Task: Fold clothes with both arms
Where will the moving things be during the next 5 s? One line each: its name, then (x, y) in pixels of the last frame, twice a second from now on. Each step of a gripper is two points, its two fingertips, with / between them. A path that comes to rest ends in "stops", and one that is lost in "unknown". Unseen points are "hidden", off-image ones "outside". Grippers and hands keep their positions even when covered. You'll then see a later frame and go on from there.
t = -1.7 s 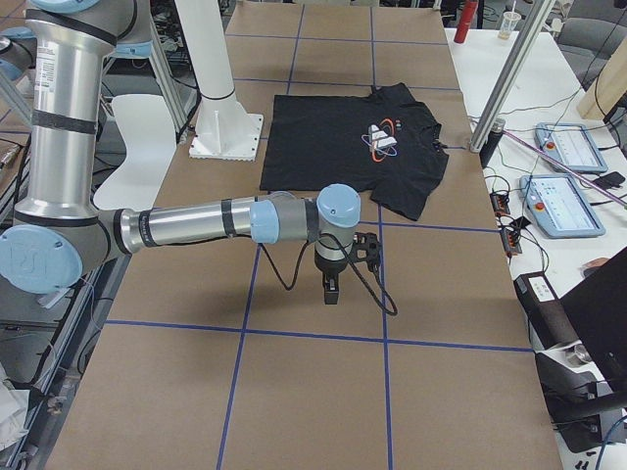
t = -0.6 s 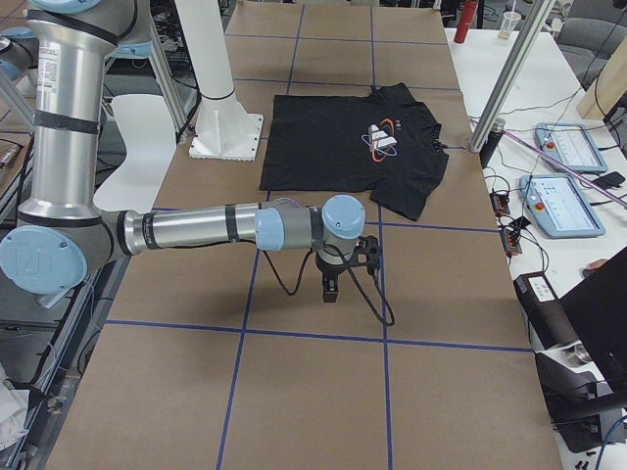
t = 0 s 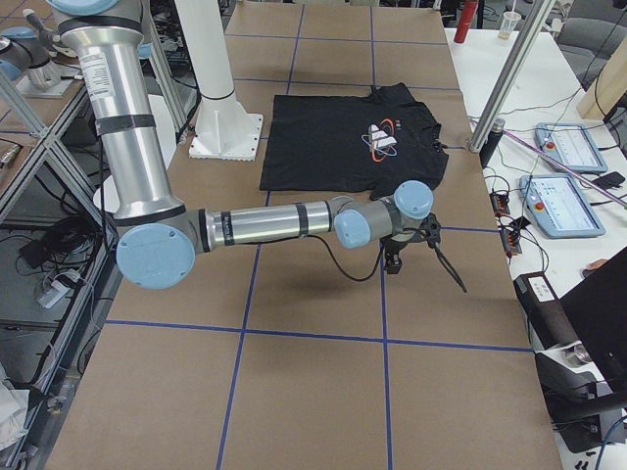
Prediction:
robot's right gripper: (382, 240)/(386, 268) (421, 204)/(421, 227) (423, 201)/(421, 221) (419, 203)/(418, 221) (418, 208)/(417, 222) (417, 213)/(417, 221) (417, 203)/(417, 204) (407, 172)/(407, 172) (406, 159)/(406, 159) (406, 155)/(406, 155) (407, 152)/(407, 152)

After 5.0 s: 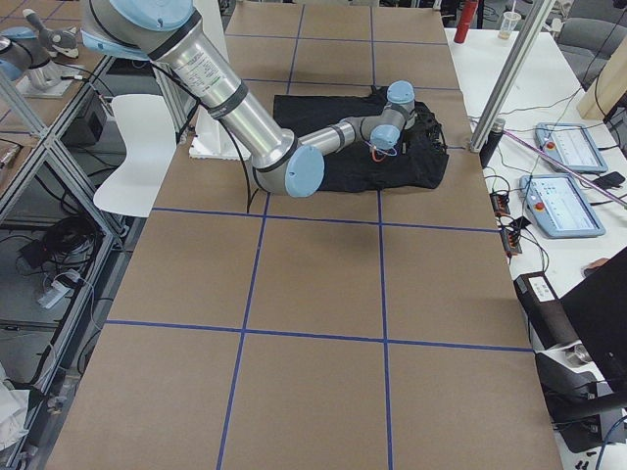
robot's left gripper: outside/(350, 1) outside/(356, 5) (377, 32)/(372, 36) (402, 65)/(397, 71) (408, 65)/(404, 72) (405, 76)/(401, 82) (403, 80)/(400, 84) (402, 81)/(399, 85) (401, 82)/(399, 85) (400, 82)/(400, 82) (384, 71)/(384, 71)
robot's right gripper: (407, 152)/(407, 152) (406, 141)/(405, 154) (400, 136)/(397, 157) (390, 150)/(386, 173) (387, 154)/(383, 177) stops

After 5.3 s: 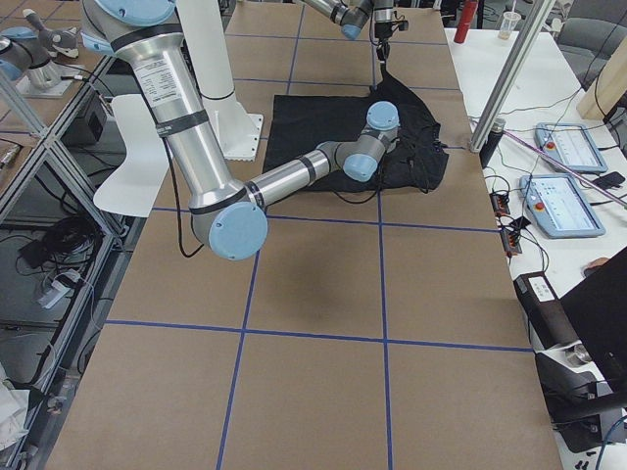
robot's left gripper: (383, 71)/(383, 71) (391, 87)/(391, 87) (406, 101)/(406, 101) (410, 106)/(410, 106) (400, 94)/(398, 96) (383, 83)/(383, 83) (383, 77)/(383, 77) (388, 73)/(387, 73) stops
robot's right gripper: (386, 157)/(381, 180) (386, 159)/(381, 182) (385, 162)/(381, 185) (385, 161)/(381, 184) (385, 155)/(377, 177) (334, 174)/(321, 194) (294, 176)/(280, 194) (272, 177)/(261, 195) (269, 178)/(261, 193) stops

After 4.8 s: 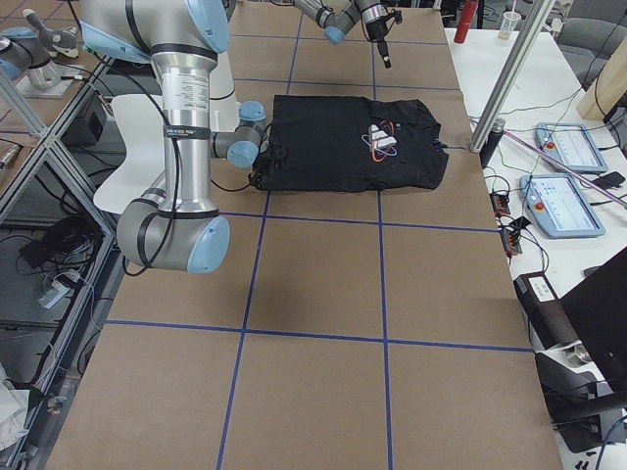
robot's left gripper: (388, 69)/(388, 68) (388, 69)/(387, 69) (388, 69)/(388, 69) (386, 69)/(386, 69) (357, 65)/(359, 67) (316, 76)/(321, 79) (288, 81)/(296, 86) (281, 87)/(289, 93) (274, 91)/(281, 98) stops
robot's right gripper: (266, 176)/(259, 189) (266, 181)/(262, 189) (265, 186)/(264, 188) (265, 183)/(265, 183) (265, 177)/(265, 178) stops

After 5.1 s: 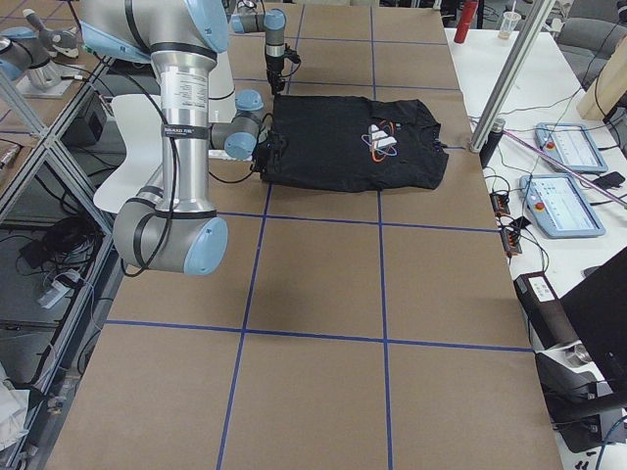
black printed T-shirt: (353, 143) (353, 142) (350, 140) (346, 138) (345, 136) (355, 139) (366, 140) (374, 140) (378, 141) stops
robot's left gripper: (274, 95)/(278, 99) (275, 97)/(276, 98) (275, 89)/(275, 89) (272, 75)/(272, 75) (278, 68)/(278, 68) (307, 69)/(307, 69) (347, 66)/(347, 66) (369, 68)/(369, 68) (383, 71)/(383, 71) (395, 75)/(395, 75) (403, 78)/(403, 78)
robot's right gripper: (265, 173)/(264, 174) (265, 173)/(264, 173) (263, 167)/(263, 167) (255, 157)/(254, 158) (255, 154)/(255, 154) (280, 148)/(280, 148) (324, 145)/(323, 145) (346, 160)/(346, 160) (369, 169)/(369, 169) (387, 178)/(387, 178) (397, 182)/(397, 182)

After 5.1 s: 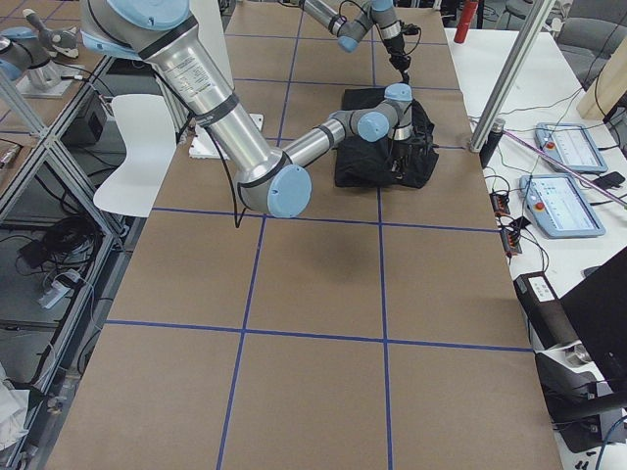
robot's left gripper: (405, 78)/(405, 79) (410, 80)/(410, 80) (414, 77)/(418, 77) (413, 71)/(424, 71) (414, 70)/(426, 69) stops
robot's right gripper: (400, 182)/(400, 182) (406, 183)/(406, 183) (413, 171)/(410, 176) (397, 158)/(386, 172) (370, 170)/(355, 184) (354, 171)/(338, 184) (347, 170)/(334, 182) (348, 172)/(337, 182) (350, 175)/(343, 181) (347, 175)/(347, 175) (345, 174)/(345, 174)

